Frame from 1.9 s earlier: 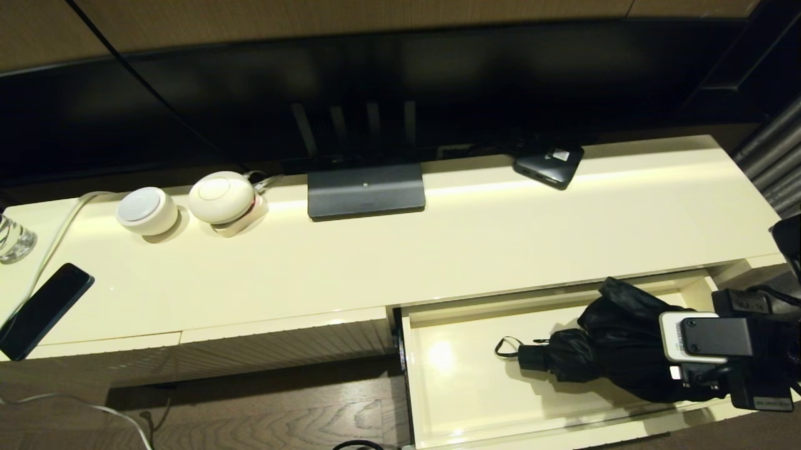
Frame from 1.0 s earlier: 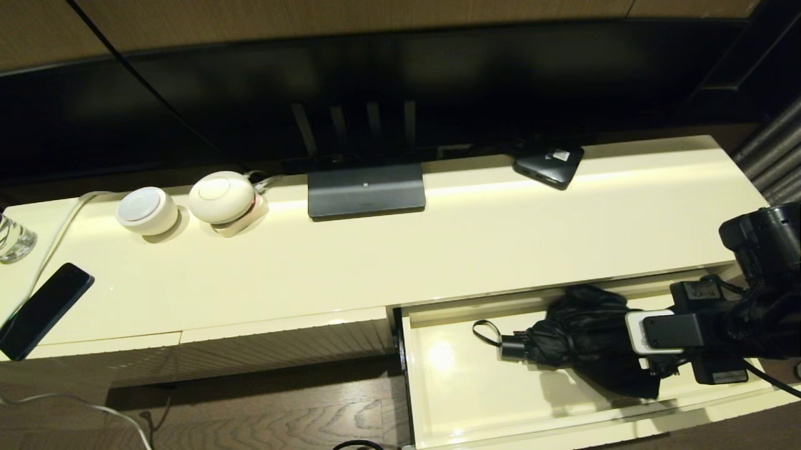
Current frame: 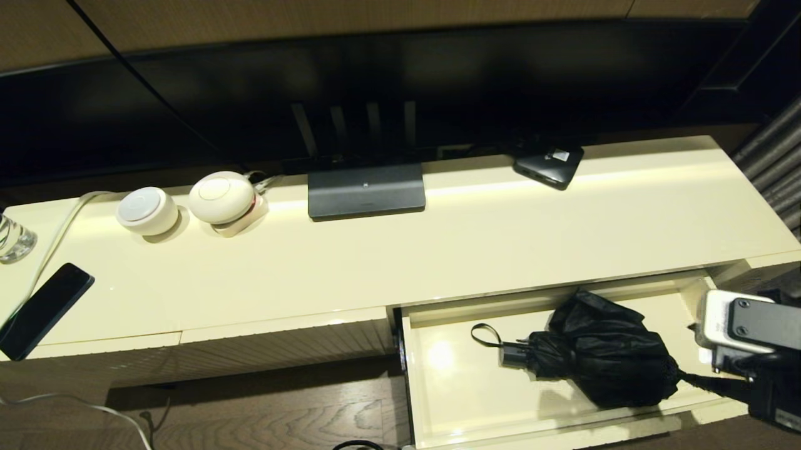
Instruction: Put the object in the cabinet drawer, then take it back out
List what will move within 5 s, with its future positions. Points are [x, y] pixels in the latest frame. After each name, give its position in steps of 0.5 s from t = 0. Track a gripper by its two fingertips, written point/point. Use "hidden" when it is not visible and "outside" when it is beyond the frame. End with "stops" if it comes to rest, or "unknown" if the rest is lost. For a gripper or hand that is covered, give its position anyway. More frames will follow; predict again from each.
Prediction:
black folding umbrella: [598, 352] [598, 352] [598, 352] [598, 352] [598, 352] [598, 352] [598, 352] [597, 350] [591, 340] [583, 319] [573, 297]
cream cabinet drawer: [578, 363] [578, 363] [578, 363] [578, 363] [578, 363] [578, 363] [578, 363] [578, 360] [575, 350] [568, 326] [561, 304]
robot's right gripper: [679, 372]/[686, 327] outside outside outside outside outside outside outside [580, 434]/[580, 432] [562, 388]/[562, 387] [562, 347]/[562, 346]

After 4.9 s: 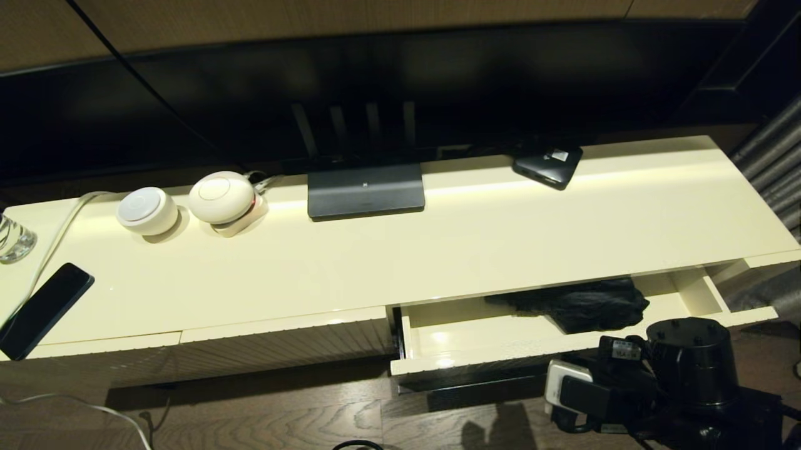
black folding umbrella: [574, 300] [566, 281] hidden hidden hidden hidden hidden hidden hidden hidden hidden
cream cabinet drawer: [562, 306] [556, 287] [554, 282] [553, 278] stops
robot's right gripper: [563, 353]/[563, 352] [550, 328]/[550, 326] [541, 317]/[542, 316] [543, 311]/[544, 309] [555, 317]/[556, 315] [608, 358]/[608, 356] outside outside [638, 425]/[637, 423] [596, 407]/[595, 405] [589, 421]/[588, 417]

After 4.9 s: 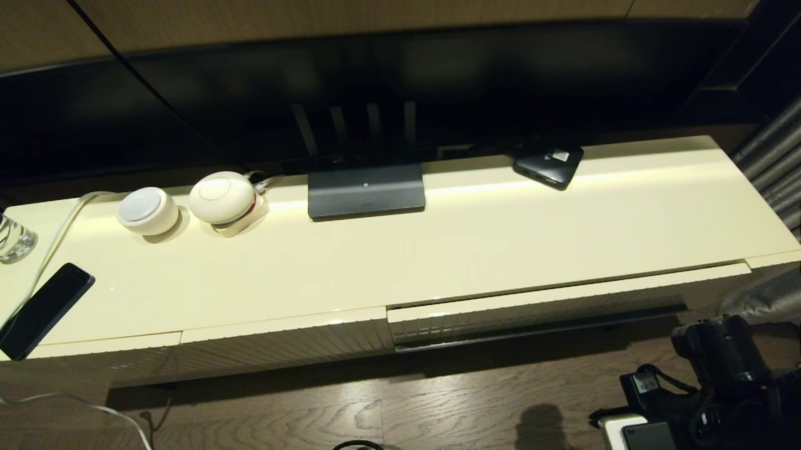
cream cabinet drawer: [552, 275] [552, 275] [552, 275] [552, 275] [552, 275] [552, 275] [552, 275] [552, 275] [554, 280] [556, 285] [558, 294]
robot's right gripper: [589, 418]/[588, 416] [595, 442]/[580, 399] [598, 449]/[577, 387] [582, 428]/[564, 365] [572, 412]/[557, 350] [566, 401]/[553, 342] [563, 391]/[551, 333] [559, 383]/[548, 327] [559, 388]/[548, 332] [564, 405]/[550, 346] [571, 419]/[553, 359]

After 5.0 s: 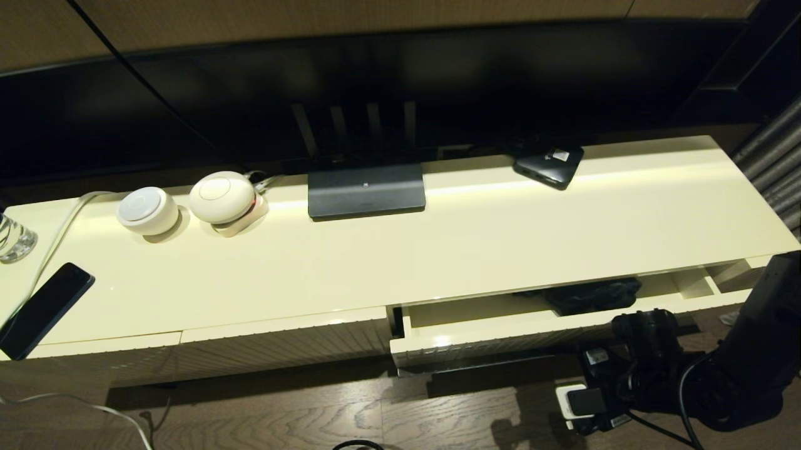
robot's right gripper: [571, 419]/[553, 359] [571, 413]/[554, 353] [577, 411]/[561, 349] outside/[594, 384] outside [692, 403]/[692, 402] [645, 370]/[646, 369] [609, 342]/[611, 342] [599, 325]/[600, 325] [592, 313]/[593, 313] [587, 303]/[588, 303]

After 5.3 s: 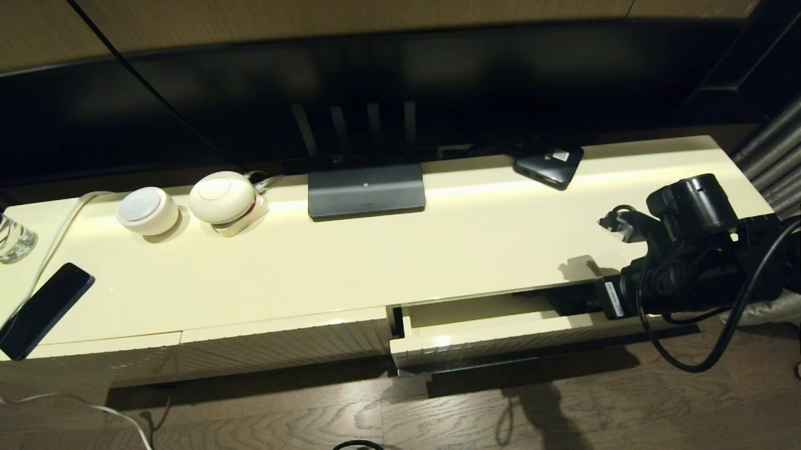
black folding umbrella: [569, 288] [570, 290] [578, 306] [582, 316] [586, 326] [591, 336] [596, 346] [600, 354] stops
cream cabinet drawer: [558, 294] [559, 297] [564, 315] [568, 325] [571, 335] [574, 346] [577, 356] [580, 365] [582, 371] stops
robot's right gripper: [585, 301]/[586, 301] [579, 304]/[580, 304] [580, 336]/[581, 336] [586, 362]/[587, 362] [599, 388]/[600, 387] [610, 413]/[611, 413] [613, 435]/[614, 435] outside outside [614, 395]/[615, 394] [616, 369]/[618, 368]

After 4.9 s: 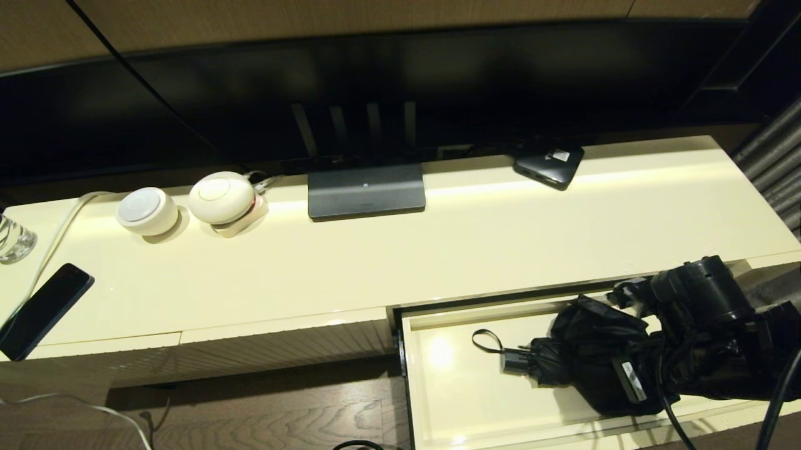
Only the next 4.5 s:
robot's right gripper: [613, 370]/[615, 370] [628, 351]/[628, 350] [663, 363]/[663, 361] [670, 379]/[669, 378] [652, 366]/[651, 365] [651, 362]/[650, 361] [665, 384]/[642, 341] [660, 379]/[631, 322] [651, 375]/[623, 315] [649, 377]/[621, 314]

